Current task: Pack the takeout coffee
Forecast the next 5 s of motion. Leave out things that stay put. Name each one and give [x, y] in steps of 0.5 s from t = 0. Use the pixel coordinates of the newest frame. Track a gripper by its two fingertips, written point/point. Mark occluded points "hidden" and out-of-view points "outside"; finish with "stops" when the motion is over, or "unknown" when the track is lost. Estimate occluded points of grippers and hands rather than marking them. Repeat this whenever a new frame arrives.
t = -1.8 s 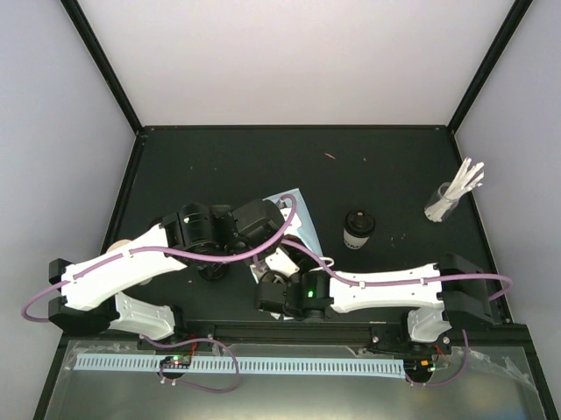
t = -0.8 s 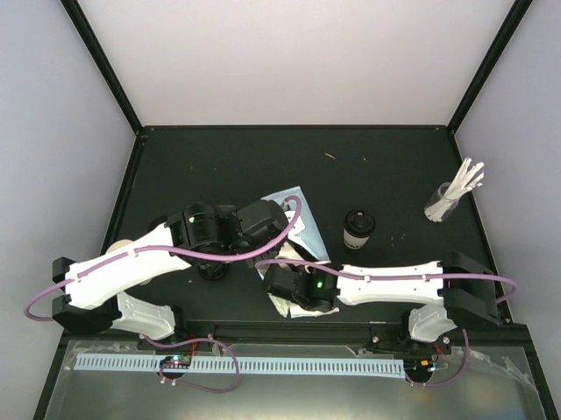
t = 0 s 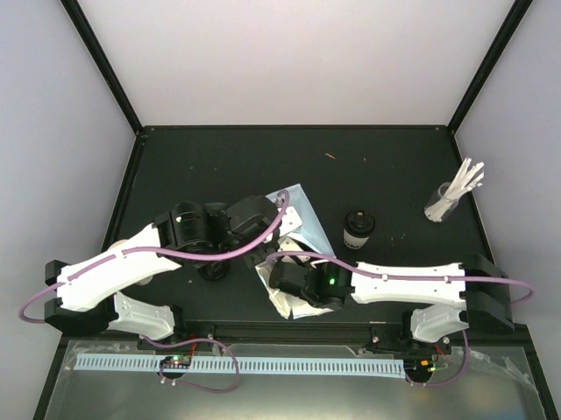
light blue paper bag: [296, 253] [303, 262] [311, 271] [307, 270] [302, 267] [302, 268] [302, 268] [297, 267] [296, 270] [300, 278] [302, 283]
left gripper: [258, 265]/[254, 267] [262, 260]/[259, 261] [266, 254]/[263, 256] [265, 245]/[262, 247] [263, 236]/[259, 238] stops
right gripper: [279, 249]/[306, 241] [285, 261]/[310, 250] [291, 273]/[315, 260] [292, 279]/[315, 265] [291, 282]/[314, 269] [291, 283]/[314, 270] [292, 283]/[315, 270] [287, 282]/[309, 269] [285, 285]/[308, 271] [288, 291]/[310, 278] [289, 294]/[312, 281]

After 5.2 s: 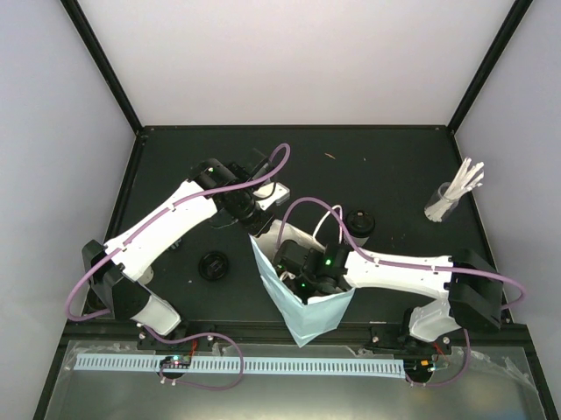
light blue paper bag: [302, 283] [302, 283] [302, 283] [302, 283] [302, 283] [304, 283] [306, 283] [308, 283] [304, 276] [297, 265] [296, 263]
left gripper: [259, 236]/[256, 238] [259, 236]/[256, 238] [259, 236]/[256, 238] [259, 236]/[256, 238] [259, 236]/[256, 238] [260, 236]/[256, 238] [260, 237]/[256, 238] [260, 237]/[257, 239] [258, 233]/[255, 235] [255, 227]/[251, 229] [253, 227]/[249, 228]
right gripper: [288, 295]/[311, 282] [288, 295]/[310, 282] [290, 294]/[313, 281] [288, 295]/[311, 281] [289, 295]/[311, 282] [290, 295]/[313, 282] [291, 294]/[314, 281] [292, 294]/[315, 281] [291, 290]/[314, 277] [287, 284]/[310, 271] [287, 282]/[310, 269]

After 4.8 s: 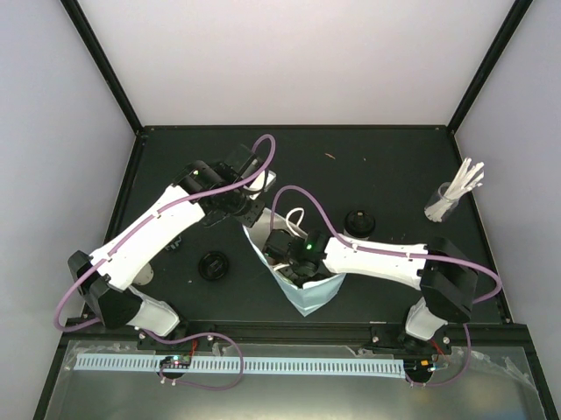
light blue paper bag: [295, 262] [296, 263] [297, 264] [296, 266] [297, 268] [298, 269] [303, 267] [298, 262] [292, 259] [283, 251] [281, 249]
black lidded coffee cup: hidden hidden hidden hidden hidden hidden hidden hidden [288, 270] [282, 266] [279, 262]
right gripper: [287, 282]/[309, 269] [288, 282]/[311, 269] [289, 283]/[312, 270] [288, 283]/[310, 270] [288, 284]/[311, 271] [289, 285]/[312, 272] [289, 283]/[313, 270] [284, 280]/[309, 269] [279, 272]/[306, 262] [278, 255]/[298, 243] [297, 248]/[294, 222]

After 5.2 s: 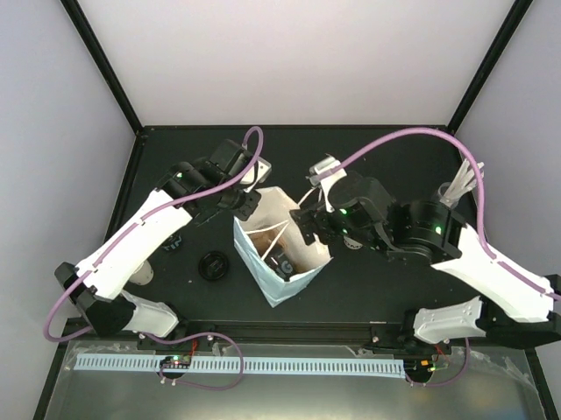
light blue paper bag: [280, 248] [259, 247] [267, 257] [275, 256] [277, 243] [277, 236] [274, 236] [273, 235] [273, 235] [273, 234] [270, 227]
black lidded coffee cup: [277, 261] [256, 249] [272, 253] [273, 252] [270, 240] [267, 231] hidden hidden hidden hidden hidden
brown cardboard cup carrier: [275, 256] [260, 240] [274, 248] [275, 246] [273, 235] [271, 228] [269, 228] hidden hidden hidden hidden
left gripper: [246, 220]/[243, 221] [238, 224]/[234, 226] [246, 242]/[243, 244] [251, 236]/[247, 237] [248, 231]/[244, 233] [244, 234]/[240, 235] [244, 239]/[240, 241] [243, 240]/[240, 242] [243, 240]/[239, 242] [242, 241]/[238, 242] [238, 235]/[234, 237]
right gripper: [306, 244]/[292, 213] [335, 261]/[324, 234] [333, 277]/[320, 253] [323, 254]/[304, 231] [294, 255]/[294, 236] [272, 256]/[291, 236] [260, 246]/[284, 231] [257, 242]/[282, 227] [254, 238]/[279, 223] [252, 234]/[277, 219] [260, 225]/[285, 211]

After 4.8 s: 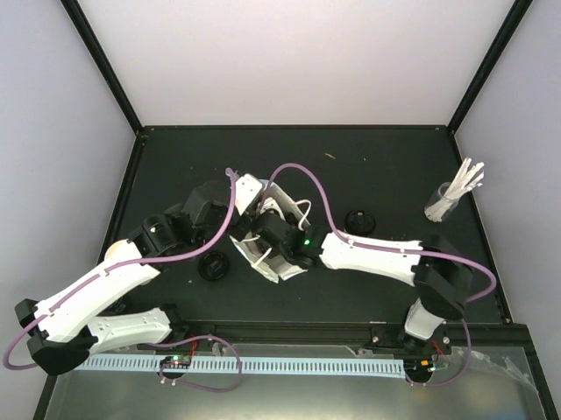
light blue paper bag: [272, 232] [266, 218] [242, 213] [242, 217] stops
black lidded coffee cup: hidden [283, 198] [307, 223] [301, 256] [283, 267] [270, 275] [276, 276] stops
brown cardboard cup carrier: hidden [260, 224] [242, 227] stops
left gripper: [241, 239]/[238, 241] [231, 228]/[228, 229] [212, 209]/[209, 213] [213, 217]/[209, 224] [224, 235]/[210, 259] [245, 272]/[231, 288] [261, 274]/[247, 285] [251, 260]/[233, 280] [224, 242]/[211, 269] [201, 229]/[194, 258] [196, 224]/[190, 254]
right gripper: [253, 231]/[279, 216] [274, 213]/[297, 201] [301, 238]/[323, 225] [295, 269]/[316, 256] [277, 280]/[298, 265] [264, 288]/[284, 272] [270, 290]/[289, 273] [276, 293]/[297, 272] [273, 291]/[295, 270] [268, 288]/[292, 270] [264, 284]/[294, 274]

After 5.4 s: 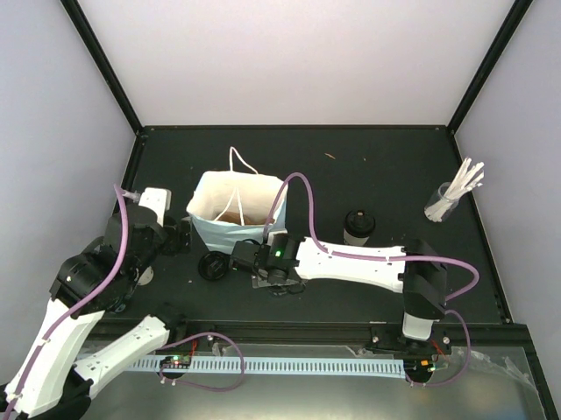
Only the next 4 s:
light blue paper bag: [238, 215] [237, 215] [237, 215] [237, 216] [239, 217] [240, 217] [246, 220] [253, 223] [261, 227]
black lidded coffee cup: [278, 276] [278, 276] [279, 275] [288, 269] hidden [317, 230] hidden hidden hidden
brown cardboard cup carrier: [240, 229] [240, 229] [240, 229] [240, 229] [240, 229] [240, 229] [246, 231] [254, 234] [262, 236]
left gripper: [191, 220]/[188, 250] [190, 221]/[187, 252] [189, 222]/[186, 253] [190, 222]/[187, 253] [188, 209]/[187, 239] [192, 193]/[192, 222] [207, 200]/[206, 224] [223, 213]/[222, 230] [240, 226]/[238, 236]
right gripper: [260, 280]/[295, 278] [261, 279]/[295, 277] [263, 278]/[295, 276] [273, 273]/[304, 272] [293, 262]/[323, 264] [305, 244]/[334, 243] [299, 237]/[326, 232] [287, 233]/[312, 226] [275, 229]/[299, 220]

